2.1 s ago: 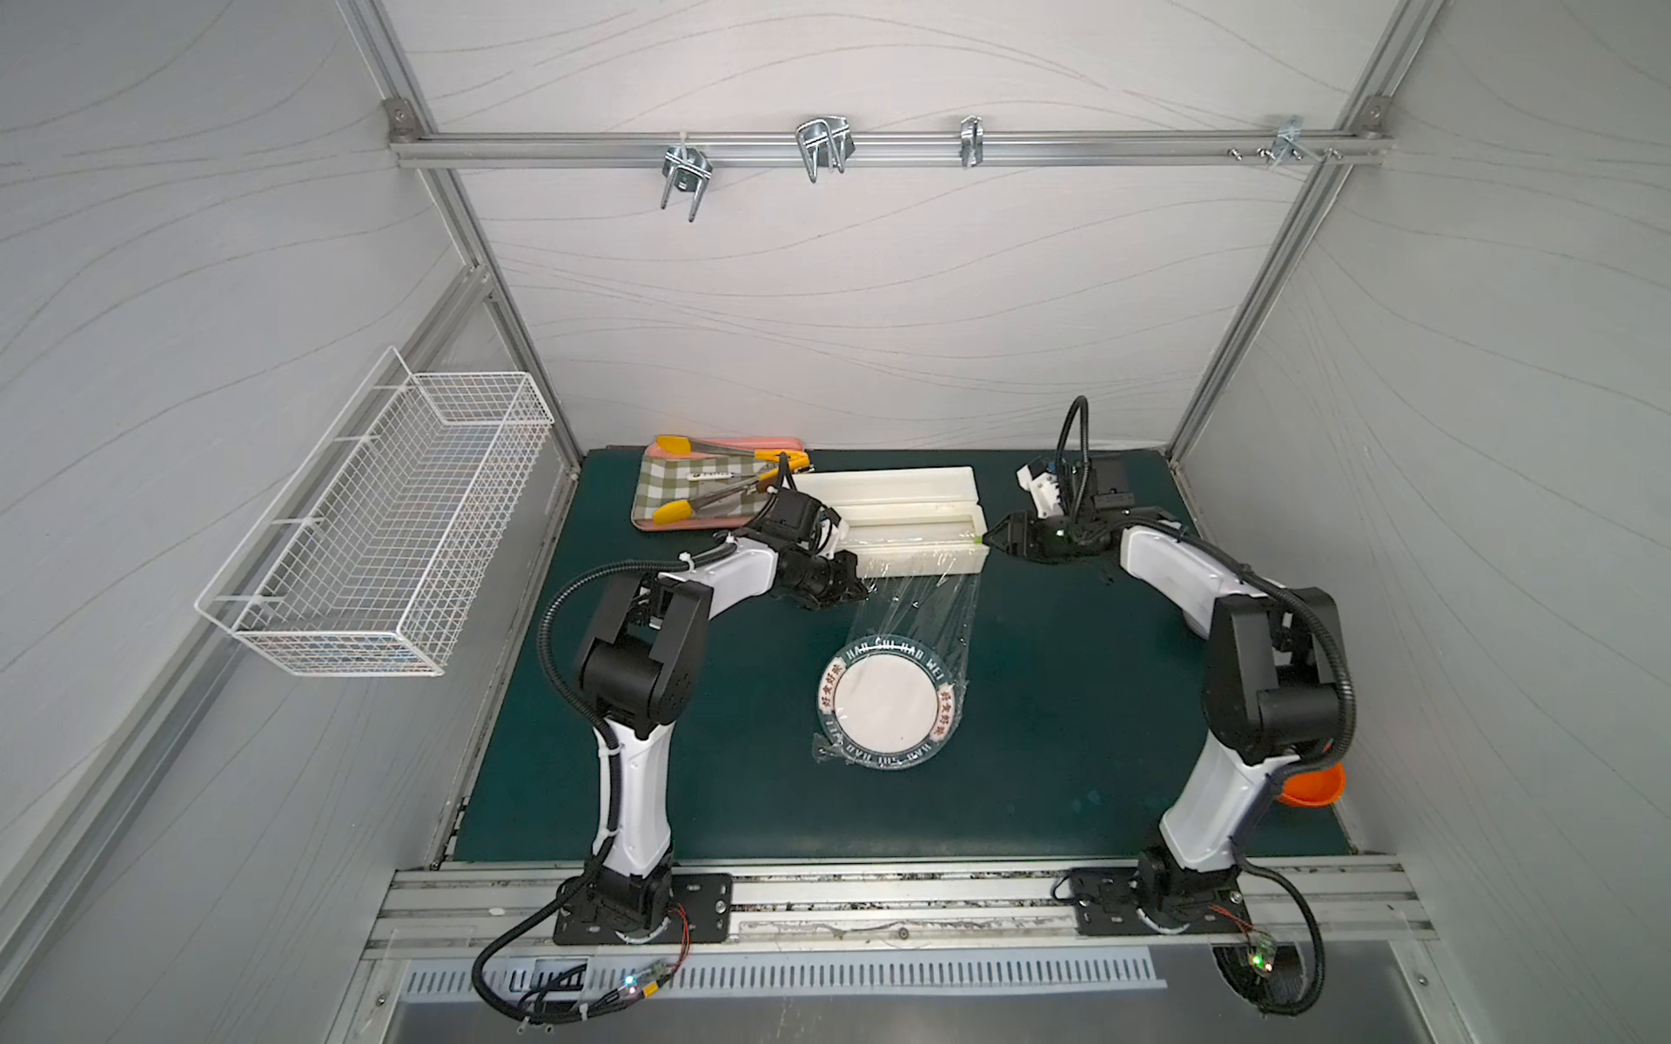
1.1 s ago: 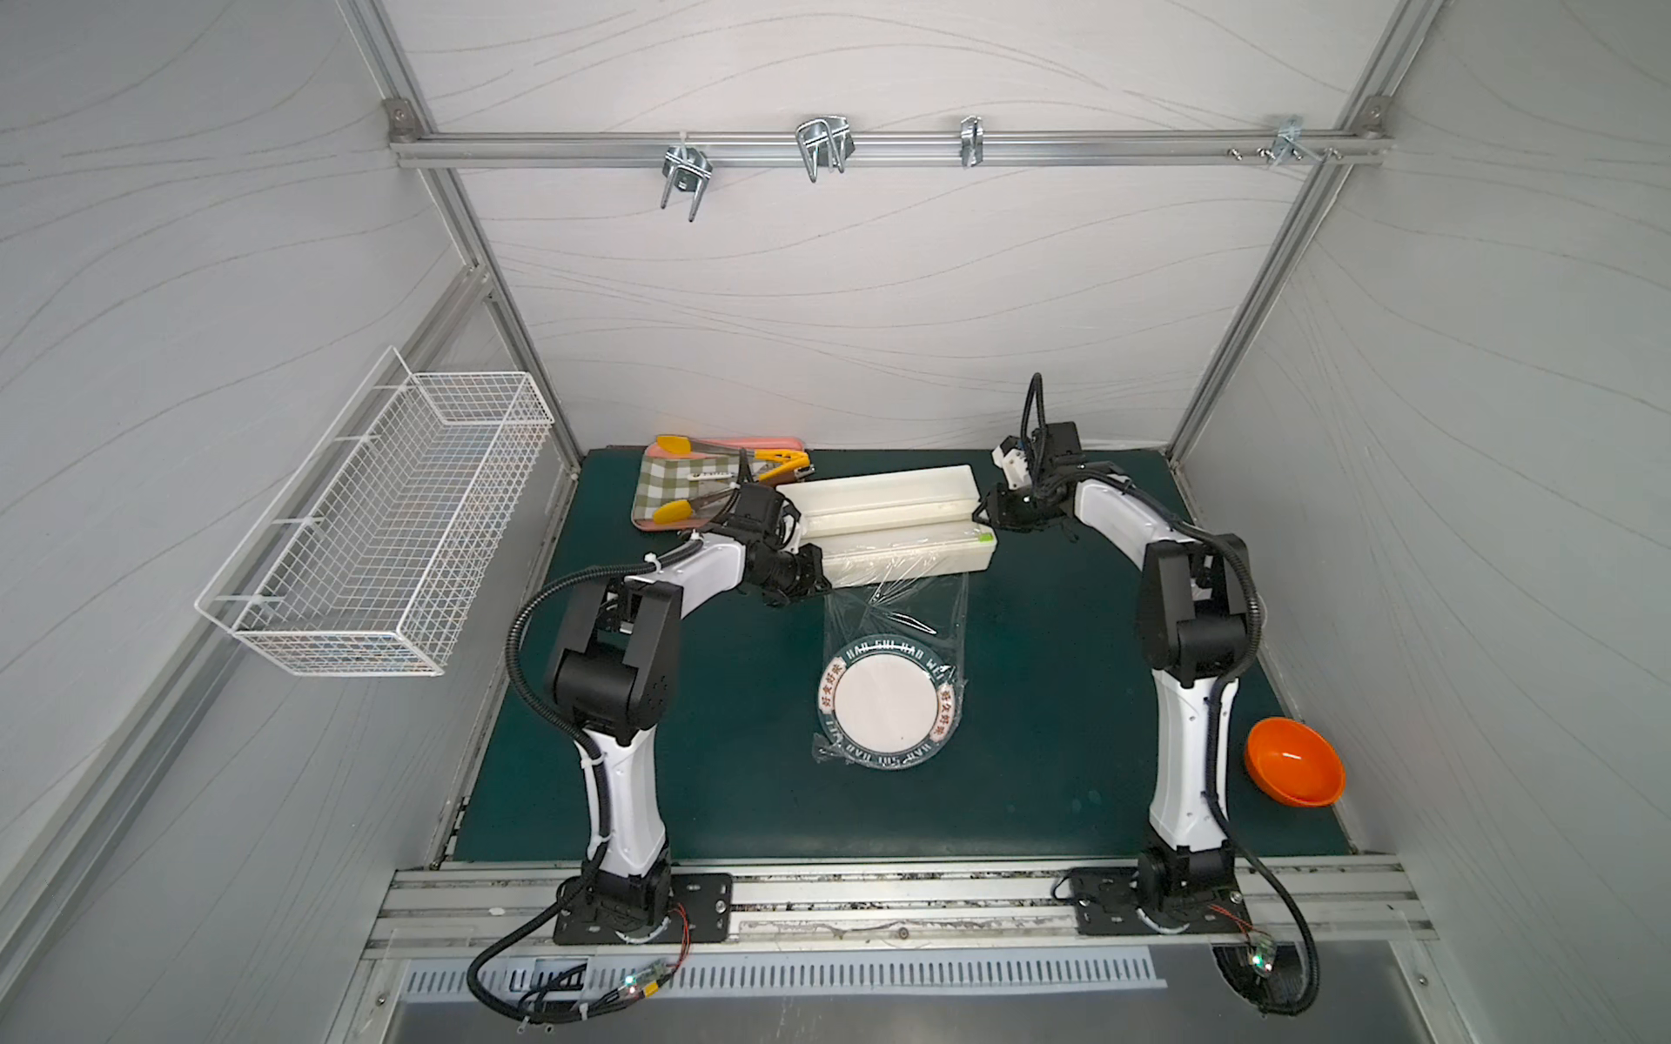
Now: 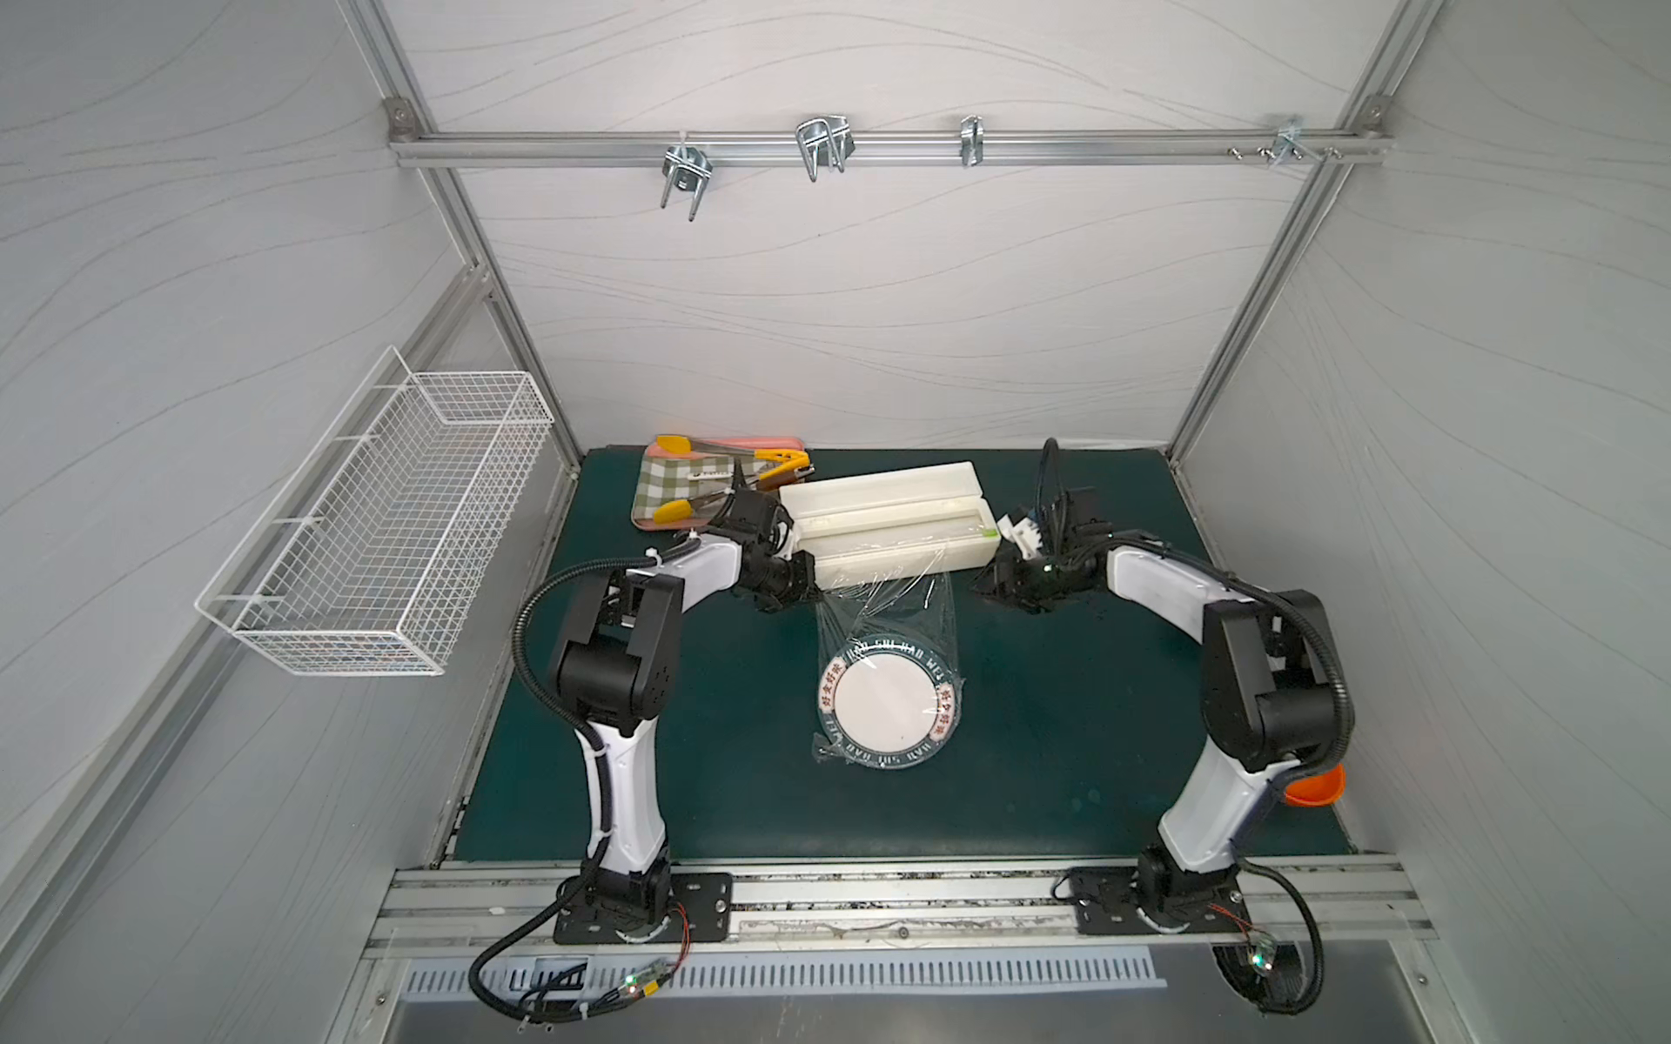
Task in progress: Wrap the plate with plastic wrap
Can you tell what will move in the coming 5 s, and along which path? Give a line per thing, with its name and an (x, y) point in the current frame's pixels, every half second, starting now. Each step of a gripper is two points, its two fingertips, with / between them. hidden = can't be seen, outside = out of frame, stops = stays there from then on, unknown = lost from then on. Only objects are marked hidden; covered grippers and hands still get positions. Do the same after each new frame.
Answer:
left gripper: (820, 595)/(815, 582) (820, 592)/(815, 579) (807, 584)/(803, 570) (815, 614)/(816, 600) (846, 671)/(855, 661) (837, 680)/(847, 672) (840, 664)/(849, 655) (827, 630)/(833, 619) (827, 666)/(841, 654) (836, 699)/(863, 685) (821, 694)/(859, 671)
right gripper: (979, 585)/(987, 595) (940, 626)/(950, 637) (950, 617)/(961, 627) (947, 616)/(959, 627) (916, 639)/(929, 649) (911, 651)/(925, 661) (920, 671)/(936, 679) (941, 658)/(956, 667) (930, 636)/(944, 645) (913, 658)/(933, 666) (925, 676)/(949, 685)

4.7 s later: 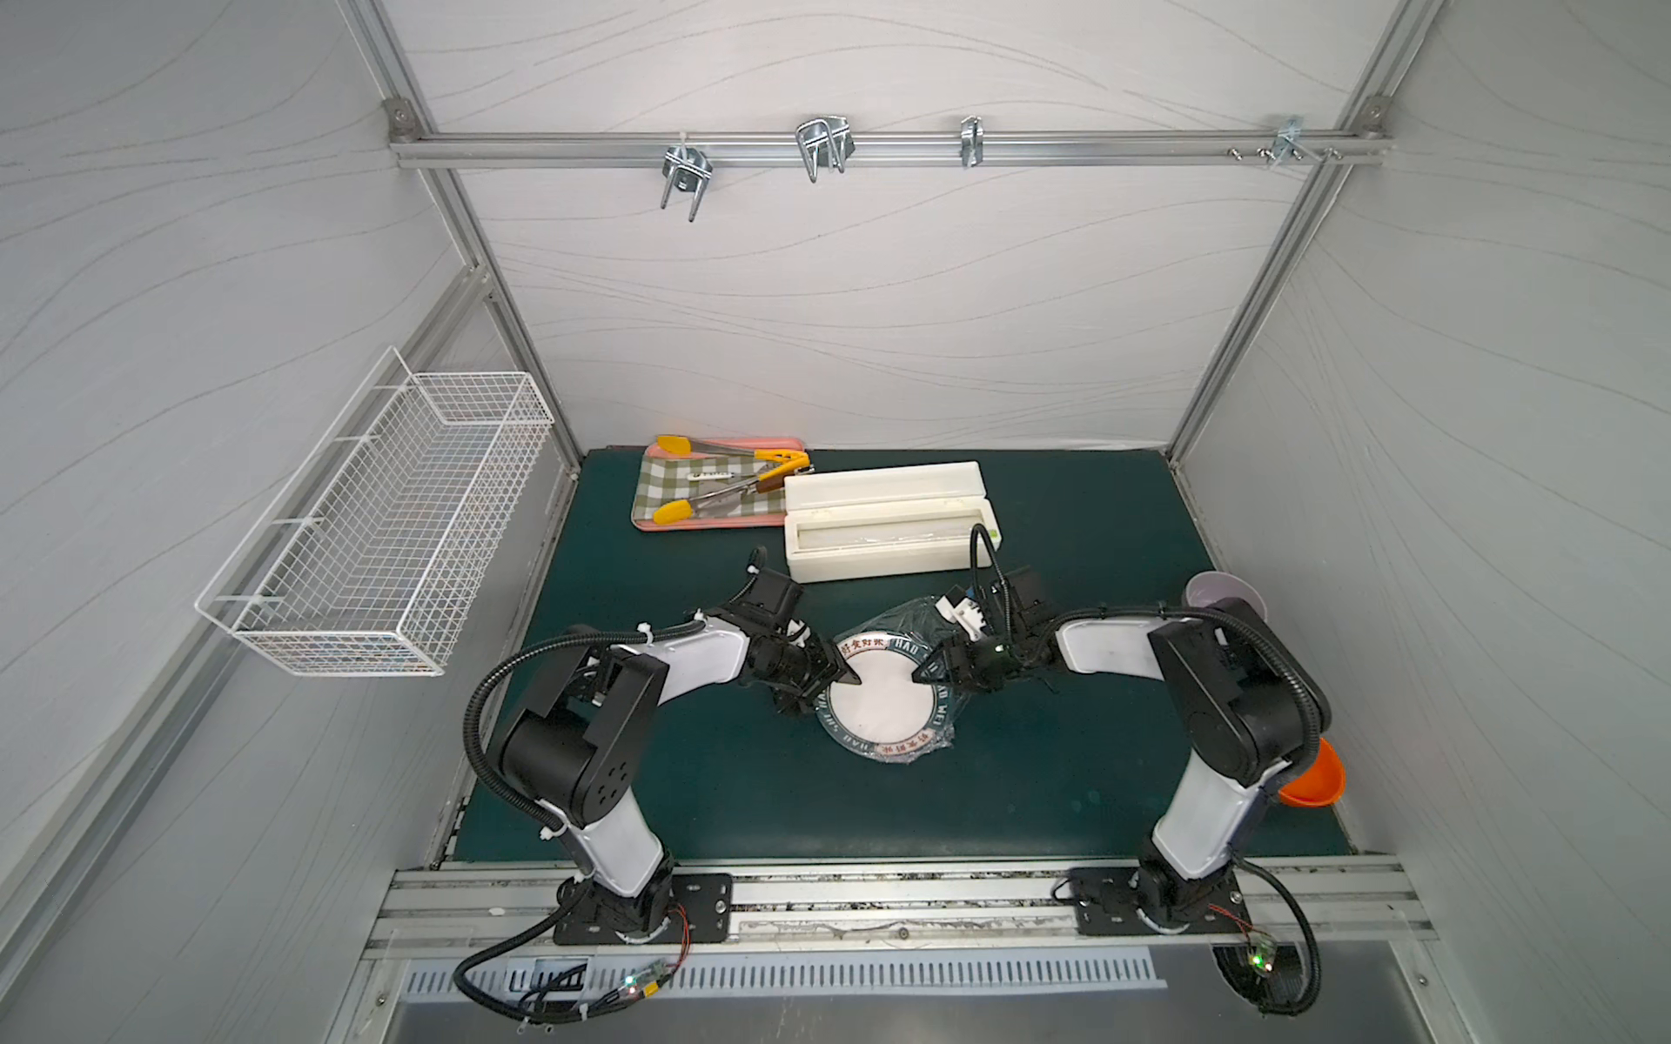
left gripper: (825, 699)/(862, 681) (816, 689)/(854, 664) (805, 692)/(820, 677) stops
right gripper: (911, 676)/(937, 684) (935, 675)/(958, 685) (934, 657)/(953, 667) (926, 681)/(955, 687) (916, 671)/(949, 688) (911, 667)/(945, 692) (911, 670)/(944, 698) (911, 673)/(943, 704) (965, 667)/(988, 696) (902, 699)/(938, 728) (875, 705)/(909, 740)

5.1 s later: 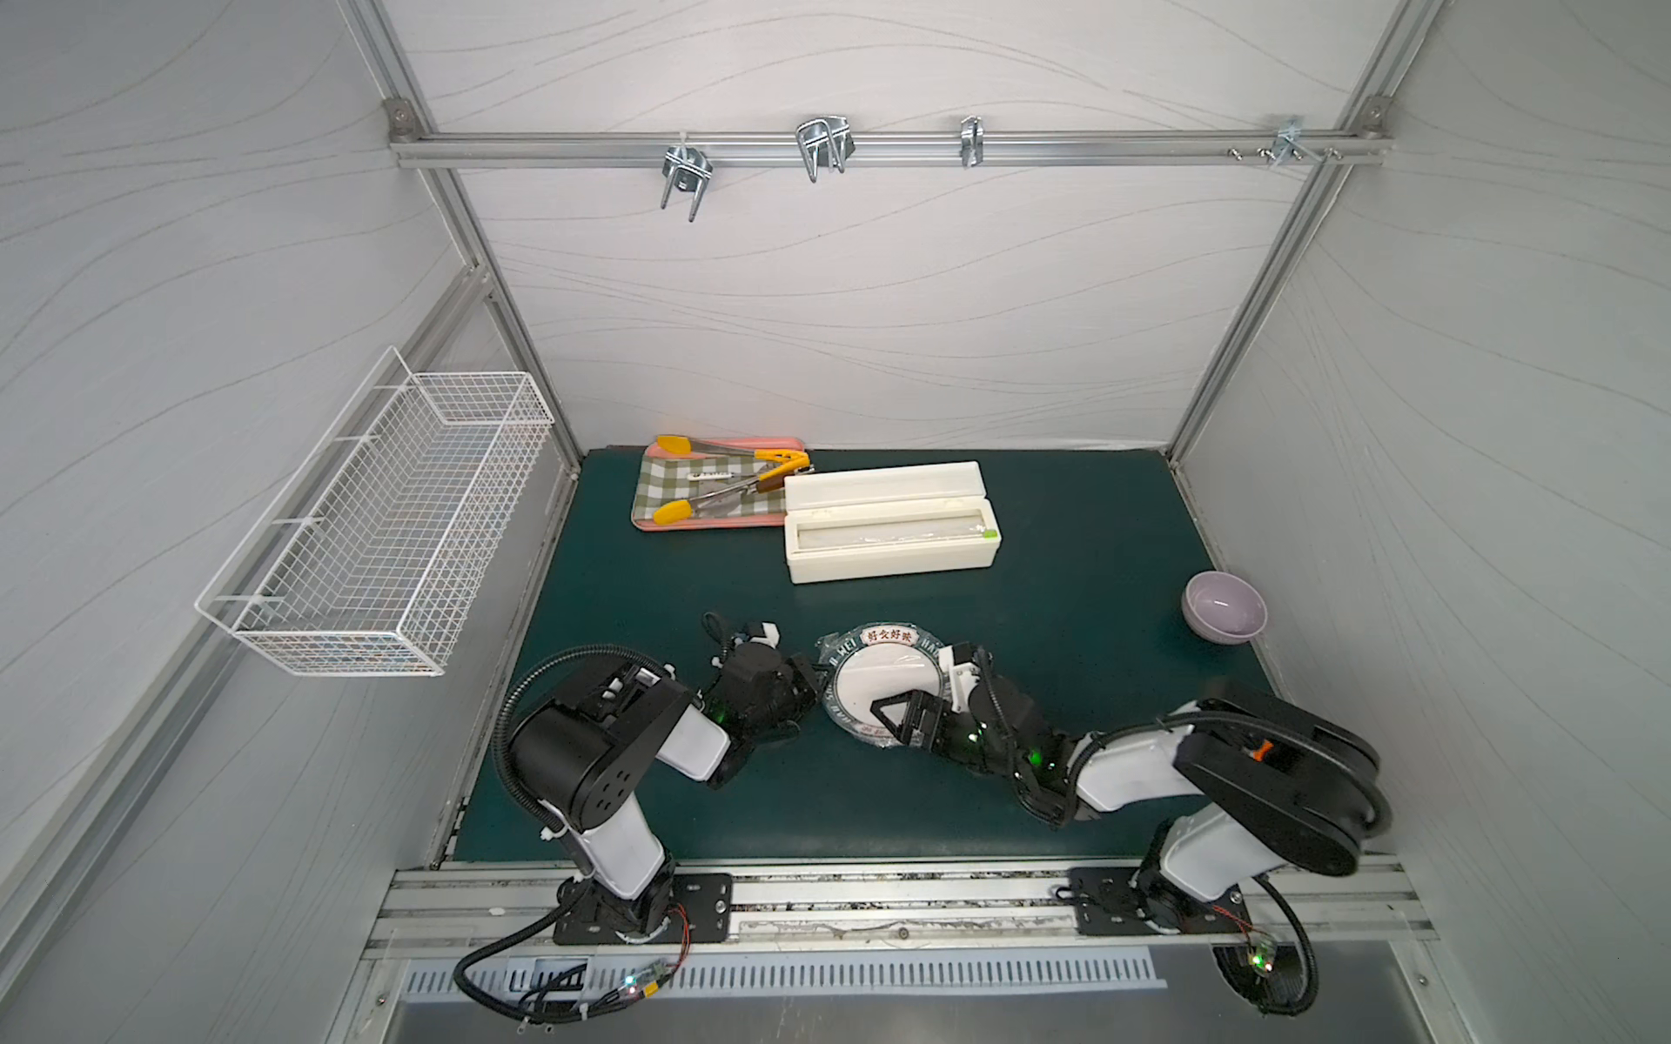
right gripper: (872, 705)/(906, 741) (922, 688)/(953, 714) (924, 652)/(953, 673) (890, 666)/(932, 686) (903, 686)/(945, 713) (963, 707)/(979, 728) (943, 726)/(958, 739) (945, 730)/(960, 744) (948, 735)/(962, 750) (935, 728)/(950, 746) (913, 726)/(929, 744)

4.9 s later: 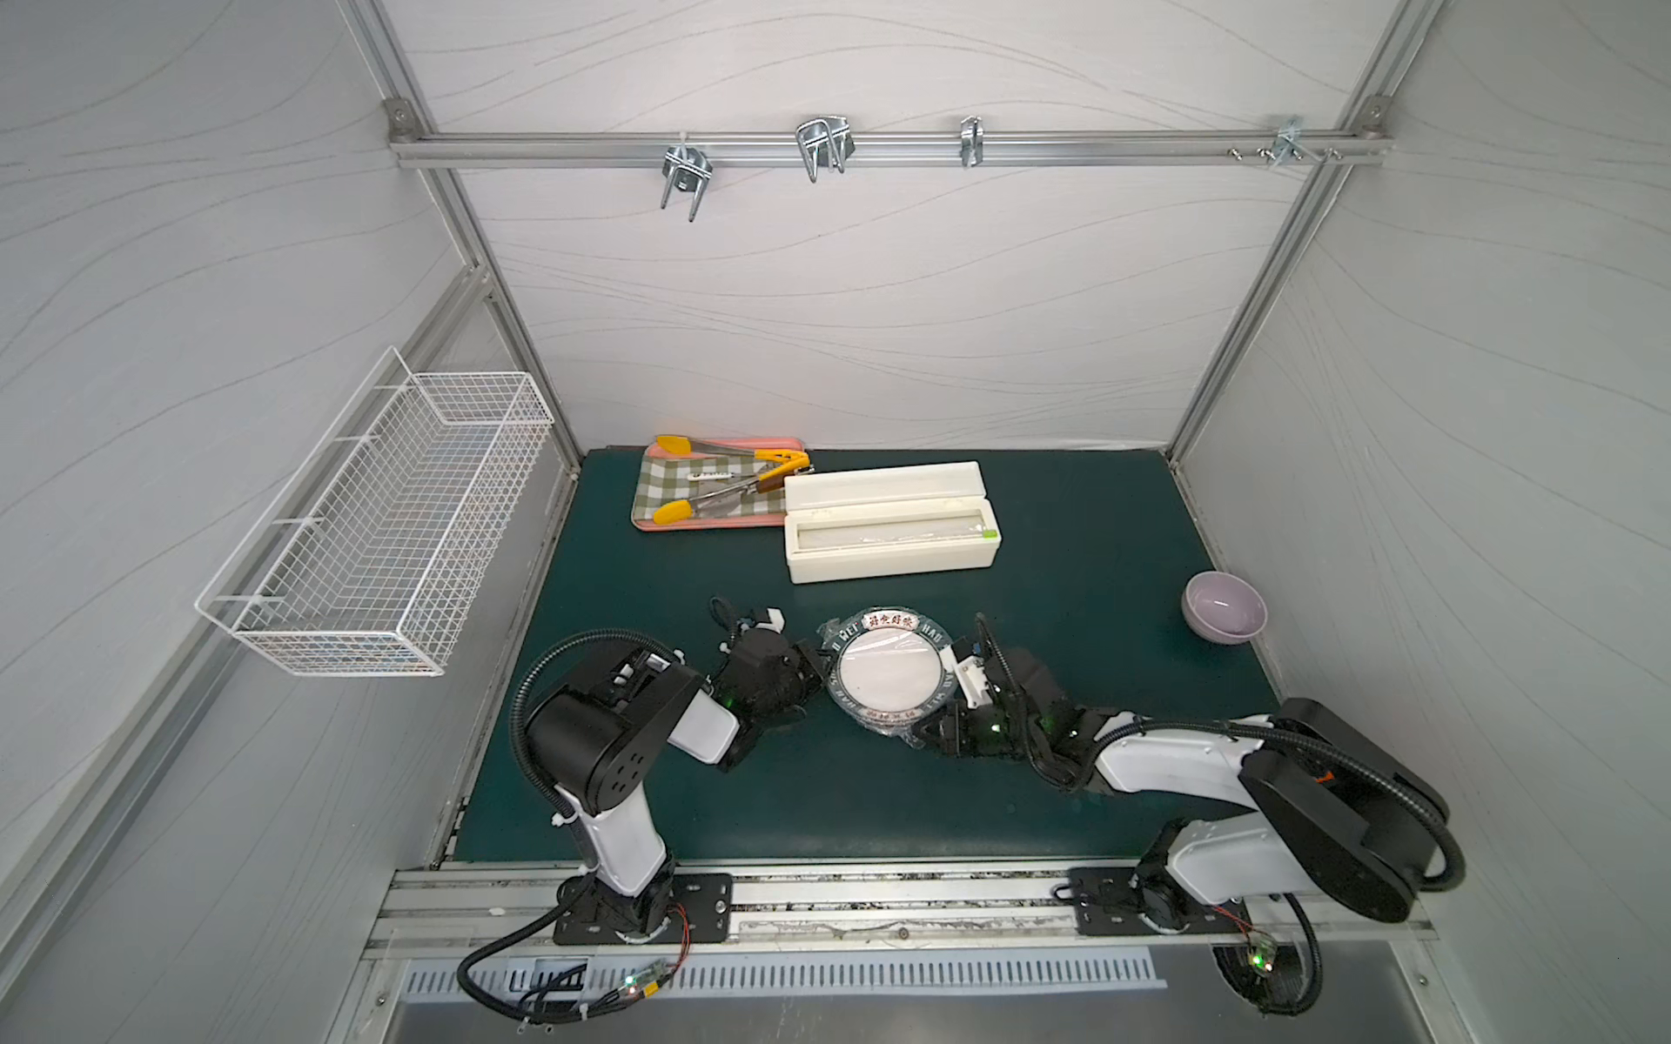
white plate with green rim: (890, 668) (890, 668) (892, 668) (892, 667) (890, 666) (911, 680) (919, 688) (919, 689) (914, 702) (905, 724) (898, 739)
clear plastic wrap sheet: (890, 673) (890, 671) (894, 674) (894, 674) (890, 671) (911, 684) (919, 691) (919, 692) (913, 705) (903, 726) (898, 741)
left gripper: (817, 686)/(835, 660) (817, 686)/(835, 660) (817, 686)/(837, 660) (817, 686)/(837, 660) (817, 684)/(835, 658) (849, 665)/(865, 647) (849, 651)/(858, 637) (844, 694)/(851, 683) (842, 719)/(849, 707) (834, 707)/(840, 694) (820, 658)/(828, 647)
right gripper: (914, 726)/(930, 744) (909, 728)/(924, 746) (946, 727)/(960, 743) (961, 729)/(975, 744) (943, 736)/(958, 752) (952, 669)/(975, 685) (937, 634)/(964, 651) (918, 632)/(944, 646) (915, 651)/(940, 660) (916, 678)/(944, 686) (922, 681)/(948, 692)

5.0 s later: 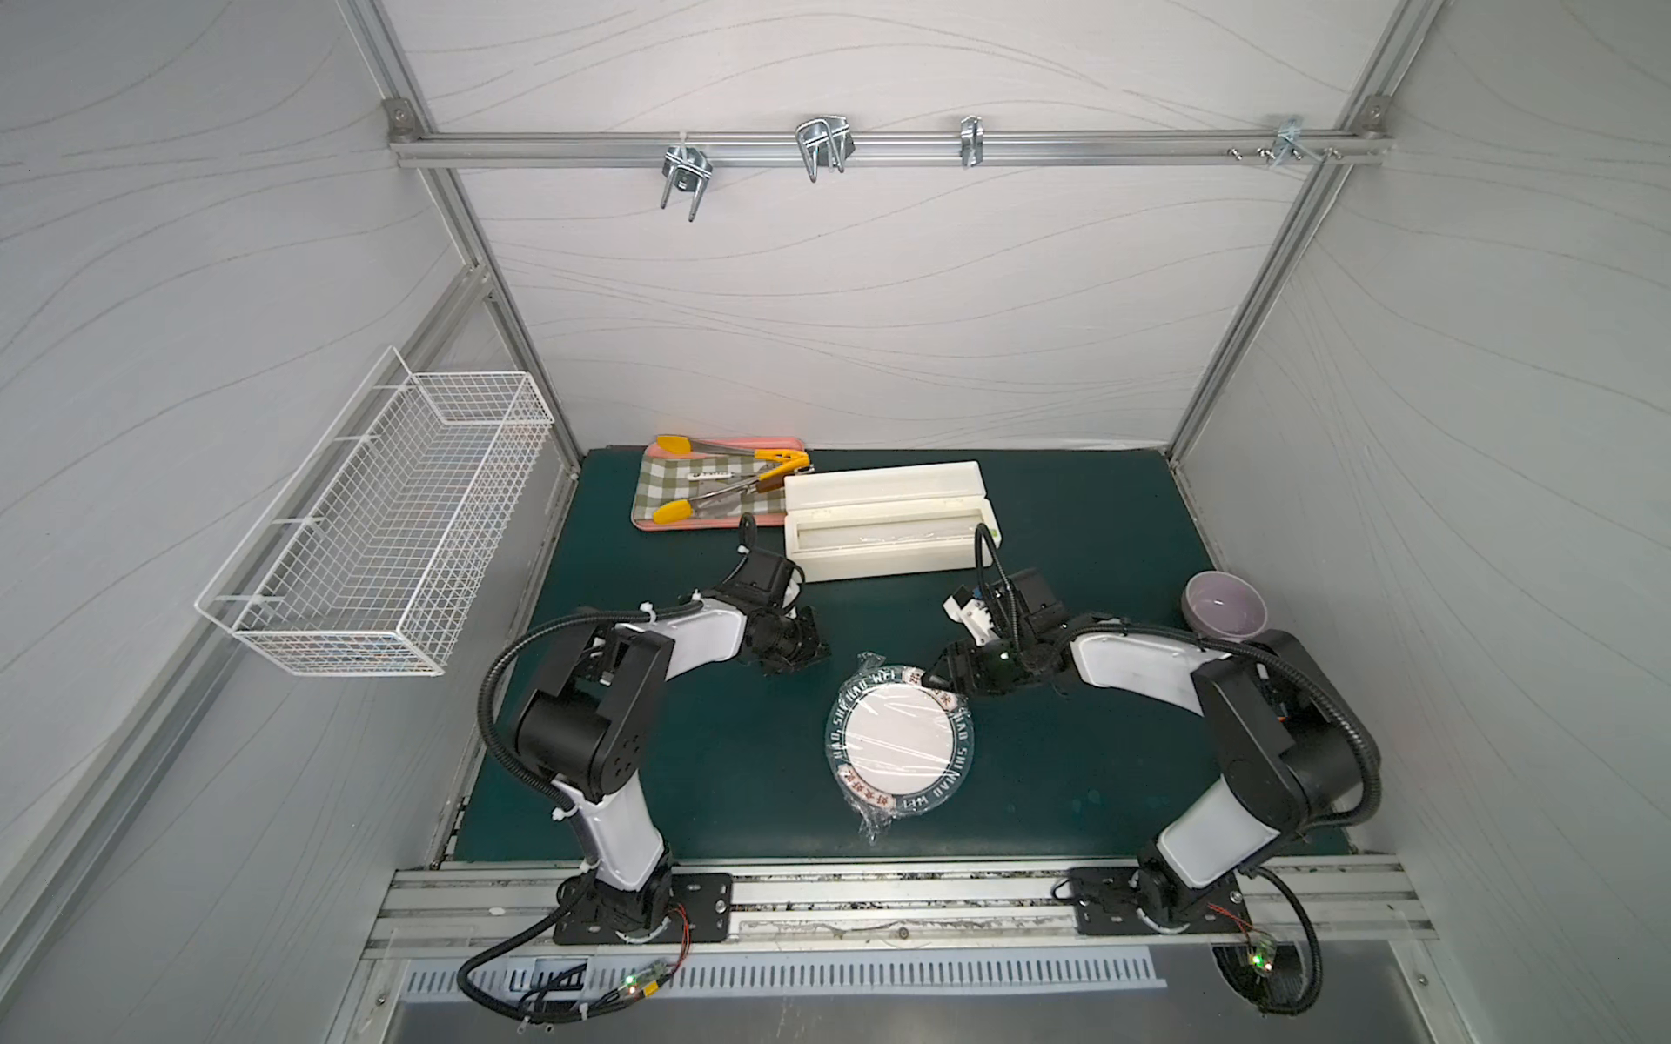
clear plastic wrap sheet: (898, 741) (880, 741) (883, 716) (885, 710) (885, 712) (886, 717) (887, 722) (886, 721) (885, 722) stops
left gripper: (820, 658)/(828, 647) (802, 686)/(809, 676) (803, 682)/(813, 671) (809, 693)/(820, 682) (818, 738)/(833, 727) (818, 737)/(834, 727) (815, 725)/(833, 715) (817, 718)/(836, 708) (819, 716)/(841, 705) (822, 713)/(845, 703) (827, 710)/(853, 697)
right gripper: (922, 681)/(948, 692) (930, 697)/(953, 705) (942, 690)/(964, 709) (940, 669)/(957, 688) (890, 644)/(910, 656) (891, 655)/(915, 663) (906, 675)/(934, 680) (911, 686)/(940, 693) (918, 692)/(943, 702) (925, 698)/(947, 711) (908, 685)/(931, 698)

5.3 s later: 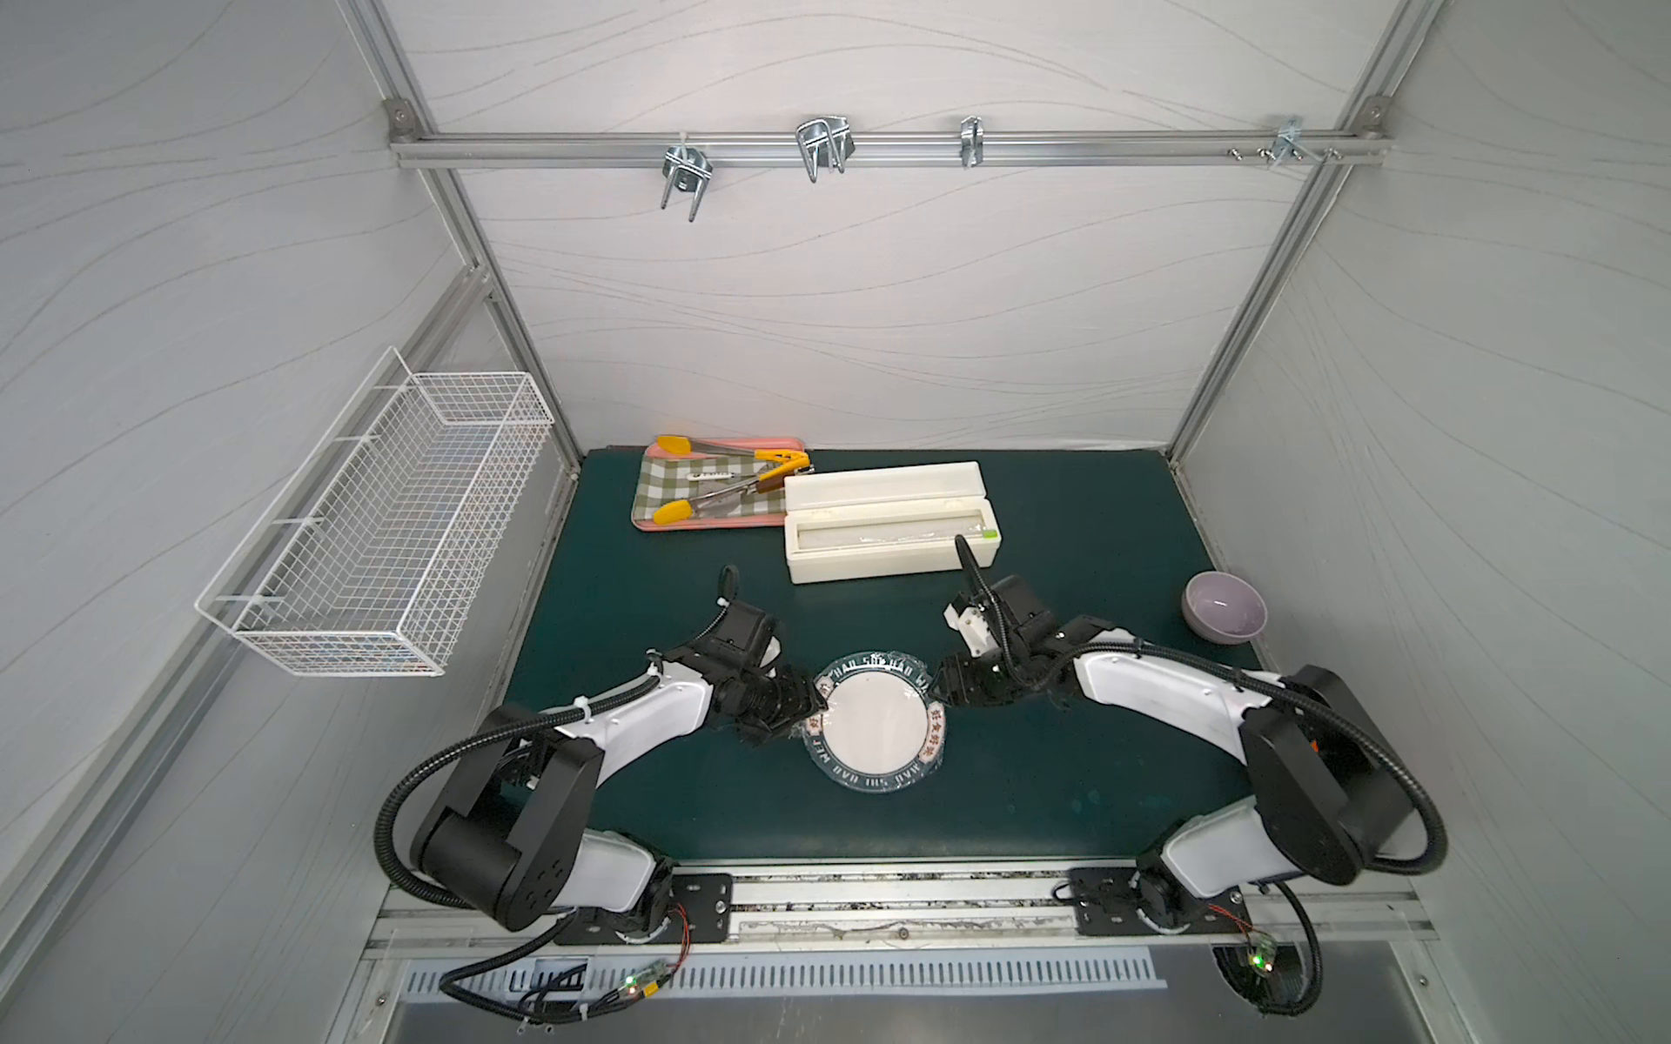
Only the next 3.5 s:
left gripper: (809, 718)/(828, 705) (802, 716)/(828, 703) (796, 707)/(824, 689) (792, 693)/(818, 666) (755, 654)/(773, 617) (746, 615)/(738, 577) (724, 631)/(718, 600) (718, 637)/(713, 606)
right gripper: (935, 686)/(950, 702) (925, 699)/(947, 711) (933, 689)/(956, 700) (951, 664)/(974, 674) (991, 634)/(1006, 656) (1045, 603)/(1053, 633) stops

